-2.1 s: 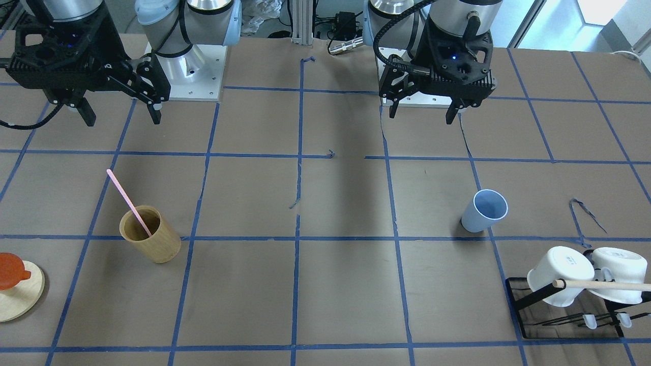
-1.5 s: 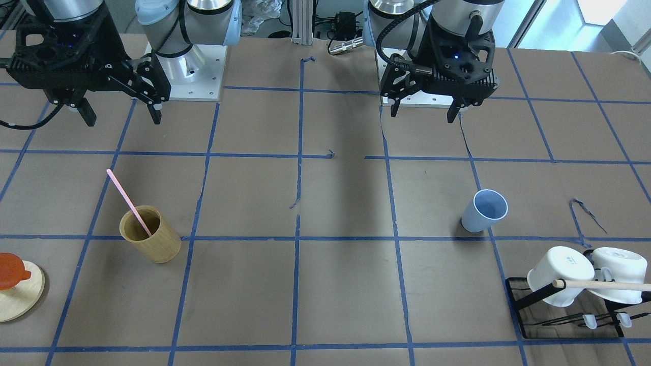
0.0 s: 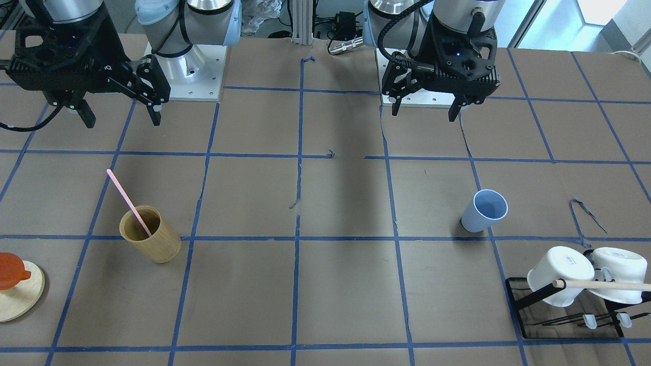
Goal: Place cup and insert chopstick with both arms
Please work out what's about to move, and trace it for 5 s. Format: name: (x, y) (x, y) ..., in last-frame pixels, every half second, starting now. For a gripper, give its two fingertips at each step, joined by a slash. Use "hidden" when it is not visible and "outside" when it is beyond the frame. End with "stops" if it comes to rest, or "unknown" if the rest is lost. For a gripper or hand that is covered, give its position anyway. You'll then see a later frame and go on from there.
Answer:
robot's right gripper: (156, 124)/(95, 125) (156, 123)/(95, 125) (155, 123)/(95, 125) (156, 124)/(95, 126) (157, 126)/(98, 127) (157, 127)/(98, 130) (155, 130)/(95, 135) (131, 145)/(72, 158) (132, 164)/(80, 182) (133, 174)/(86, 193) (132, 178)/(90, 195)

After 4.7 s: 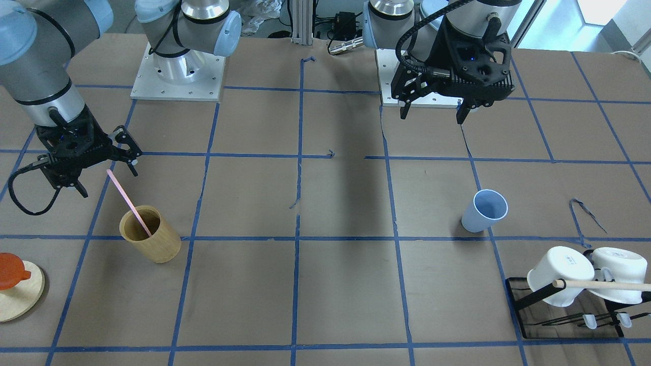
pink chopstick: (135, 211) (135, 211) (135, 211) (134, 208) (125, 198) (108, 180) (91, 162) (117, 158) (149, 157) (173, 155) (181, 153)
robot's left gripper: (456, 120)/(405, 116) (456, 120)/(405, 116) (456, 120)/(405, 115) (456, 120)/(405, 116) (456, 120)/(405, 116) (462, 125)/(412, 121) (480, 143)/(433, 137) (489, 169)/(448, 160) (482, 194)/(445, 186) (481, 207)/(450, 199) (471, 207)/(463, 205)
robot's right gripper: (131, 176)/(86, 194) (132, 180)/(96, 195) (128, 183)/(108, 192) (123, 183)/(115, 186) (118, 183)/(114, 185) (100, 167)/(95, 169) (78, 136)/(72, 139) (99, 119)/(93, 121) (145, 124)/(139, 126) (171, 124)/(165, 125) (180, 122)/(174, 123)

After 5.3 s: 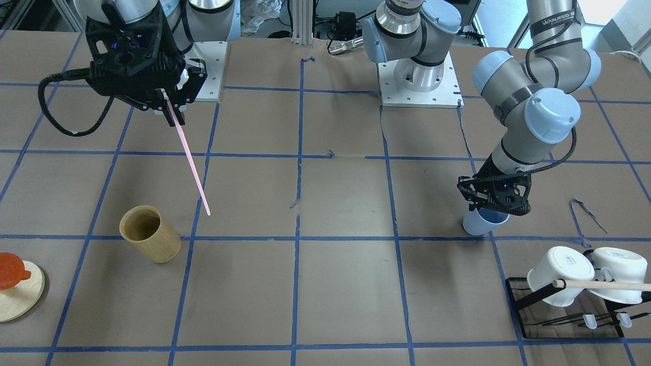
light blue cup: (485, 215) (437, 211) (389, 207) (341, 204) (318, 204) (301, 204) (298, 204) stops
pink chopstick: (186, 153) (182, 154) (178, 156) (174, 157) (174, 158) (174, 158) (175, 158) (177, 157) (197, 153) (236, 147) (269, 145)
robot's left gripper: (473, 208)/(471, 207) (460, 208)/(458, 208) (386, 204)/(384, 205) (328, 196)/(326, 196) (291, 194)/(290, 194) (288, 199)/(283, 198) (310, 195)/(278, 189) (373, 154)/(327, 146) (430, 112)/(383, 109) (463, 109)/(414, 108) (465, 111)/(417, 110)
robot's right gripper: (181, 123)/(175, 123) (177, 123)/(171, 124) (171, 125)/(165, 126) (168, 127)/(163, 128) (167, 128)/(161, 128) (167, 128)/(162, 128) (168, 127)/(162, 128) (170, 126)/(164, 127) (203, 119)/(197, 120) (241, 114)/(236, 115) (268, 119)/(264, 119)

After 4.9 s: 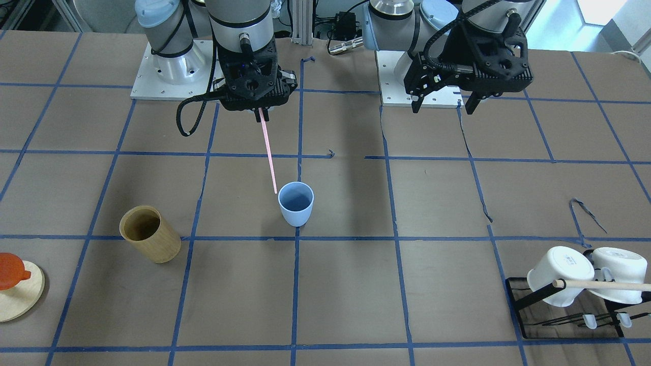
pink chopstick: (267, 142) (277, 154) (288, 165) (294, 173) (293, 178) stops
robot's left gripper: (465, 111)/(416, 110) (465, 111)/(417, 110) (465, 111)/(416, 110) (465, 110)/(416, 109) (465, 110)/(416, 109) (465, 110)/(416, 109) (465, 110)/(416, 109) (465, 110)/(416, 109) (466, 110)/(417, 109) (477, 118)/(426, 118) (475, 126)/(424, 126)
robot's right gripper: (264, 119)/(259, 119) (284, 126)/(279, 127) (292, 139)/(288, 140) (293, 147)/(289, 148) (294, 153)/(290, 154) (297, 152)/(283, 155) (297, 156)/(271, 162) (230, 164)/(174, 174) (152, 151)/(89, 159) (143, 148)/(80, 156) (147, 139)/(84, 145)

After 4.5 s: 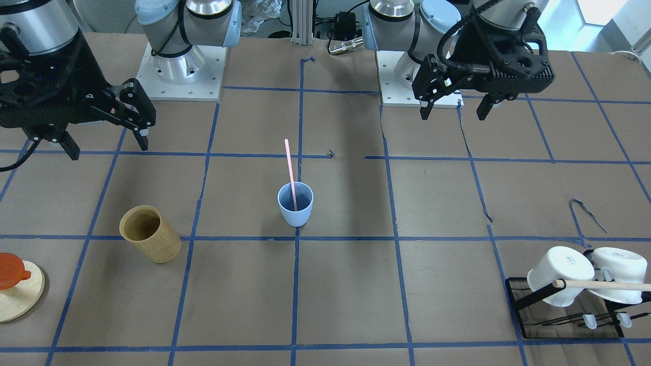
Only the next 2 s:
robot's right gripper: (143, 148)/(80, 156) (146, 141)/(83, 147) (151, 133)/(89, 136) stops

